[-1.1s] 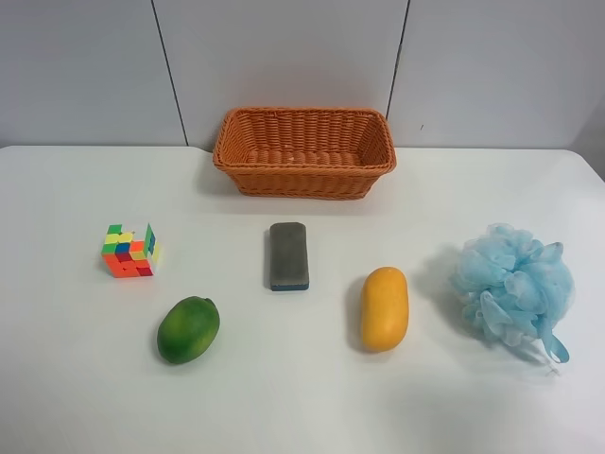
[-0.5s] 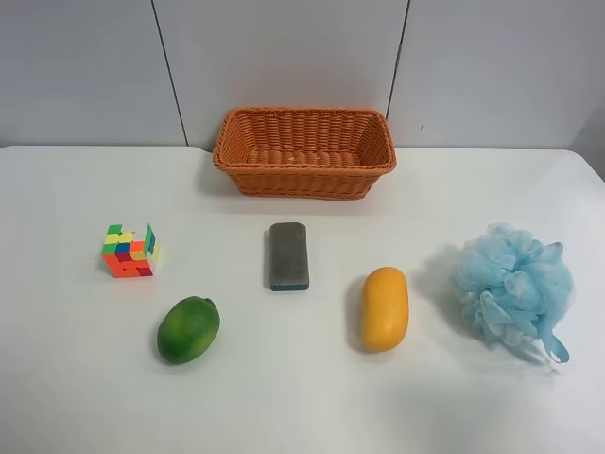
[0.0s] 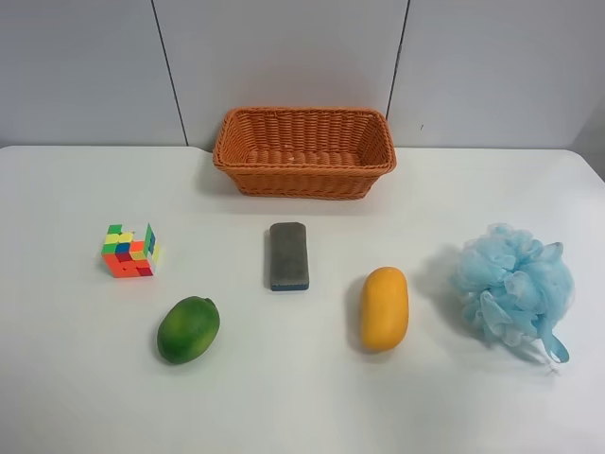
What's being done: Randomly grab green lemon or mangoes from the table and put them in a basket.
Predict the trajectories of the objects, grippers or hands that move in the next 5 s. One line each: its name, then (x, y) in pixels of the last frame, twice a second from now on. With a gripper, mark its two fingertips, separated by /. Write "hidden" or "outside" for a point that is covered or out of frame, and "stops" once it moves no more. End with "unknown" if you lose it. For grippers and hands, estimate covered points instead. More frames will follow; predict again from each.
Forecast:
yellow mango: (385, 308) (385, 308) (385, 308) (384, 309) (382, 311) (380, 313) (382, 311) (402, 268) (391, 172) (366, 118) (344, 120)
black robot gripper: outside (549, 225)/(591, 189) (394, 303)/(481, 265) (358, 323)/(438, 294) (355, 332)/(421, 307) (352, 340)/(404, 321) (352, 339)/(403, 321) (370, 297)/(428, 280) (359, 201)/(418, 184) (341, 140)/(391, 128) (326, 138)/(368, 128)

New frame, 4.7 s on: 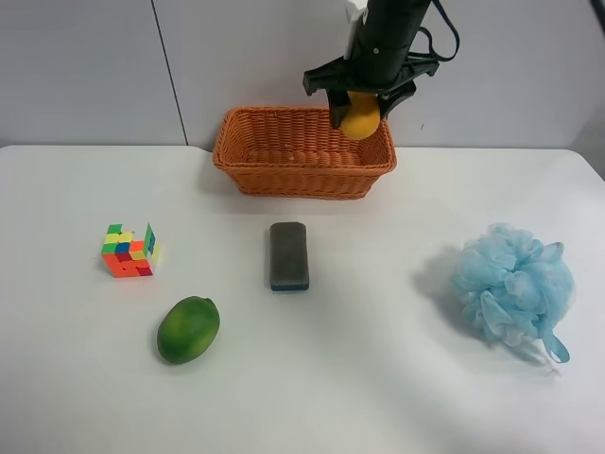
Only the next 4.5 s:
yellow mango: (356, 108) (336, 126) (332, 130) (338, 143) (341, 150) stops
black robot gripper: (336, 127)/(382, 117) (321, 144)/(360, 134) (318, 148)/(355, 137) (322, 123)/(377, 110) (351, 77)/(427, 61) (433, 121)/(524, 107) (525, 200)/(603, 186) (589, 333)/(603, 317) (601, 376)/(603, 364) outside

